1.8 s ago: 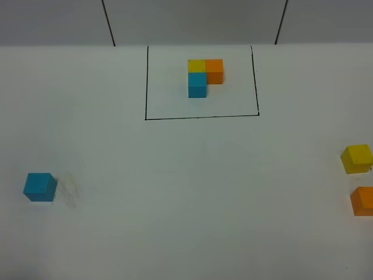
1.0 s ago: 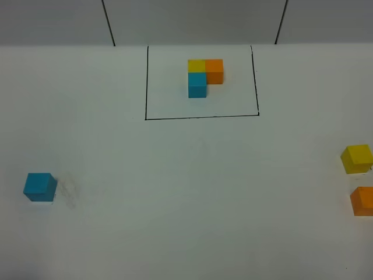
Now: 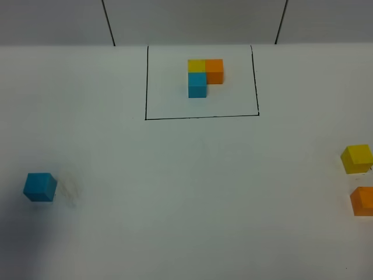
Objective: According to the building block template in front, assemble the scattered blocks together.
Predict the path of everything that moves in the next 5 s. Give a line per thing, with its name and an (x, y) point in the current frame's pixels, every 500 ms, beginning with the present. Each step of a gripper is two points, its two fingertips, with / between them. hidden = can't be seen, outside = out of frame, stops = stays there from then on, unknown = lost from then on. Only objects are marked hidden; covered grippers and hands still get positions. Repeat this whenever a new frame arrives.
blue cube: (40, 187) (40, 187) (40, 187) (40, 187) (104, 153) (189, 174) (193, 193) stops
left gripper: outside outside (11, 185)/(62, 181) (23, 191)/(57, 190) (99, 160)/(112, 147) (187, 187)/(188, 164) (191, 206)/(192, 183) (193, 208)/(194, 184) outside outside outside

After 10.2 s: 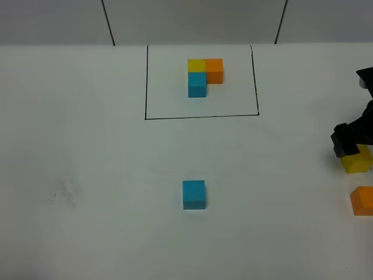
yellow cube: (357, 159) (357, 159) (357, 138) (274, 121) (212, 135) (195, 155) (190, 163) (193, 167) (196, 174) (195, 176) (192, 176)
right gripper: (341, 155)/(372, 149) (337, 165)/(372, 159) (345, 145)/(370, 141) (261, 128)/(287, 125) (199, 141)/(224, 140) (183, 161)/(208, 159) (177, 170)/(202, 168) (180, 174)/(205, 172) (181, 179)/(207, 178) (180, 181)/(206, 180) (174, 179)/(211, 176)

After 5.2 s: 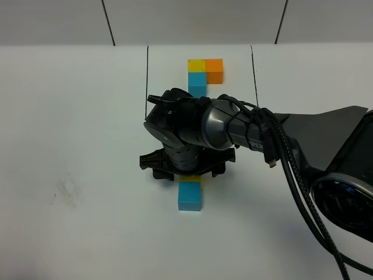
orange cube: hidden (365, 201) (365, 201) (365, 201) (365, 201) (365, 201) (366, 200) (354, 188) (288, 162) (231, 156) (226, 163)
right gripper: (171, 178)/(214, 174) (209, 93)/(251, 87) outside outside outside (356, 200)/(372, 195) (355, 204)/(372, 199) (350, 197)/(357, 187) (293, 175)/(286, 153) (232, 170)/(233, 148) (226, 176)/(227, 154)

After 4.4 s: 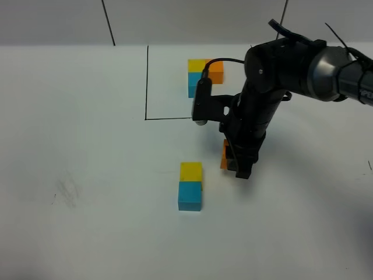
orange cube: (233, 155) (227, 162) (221, 168) (215, 174) stops
right gripper: (233, 169)/(234, 146) (227, 175)/(228, 153) (222, 181)/(223, 159) (216, 187)/(217, 165) (218, 191)/(220, 161) (220, 194)/(223, 157) (270, 143)/(269, 120) outside outside outside outside

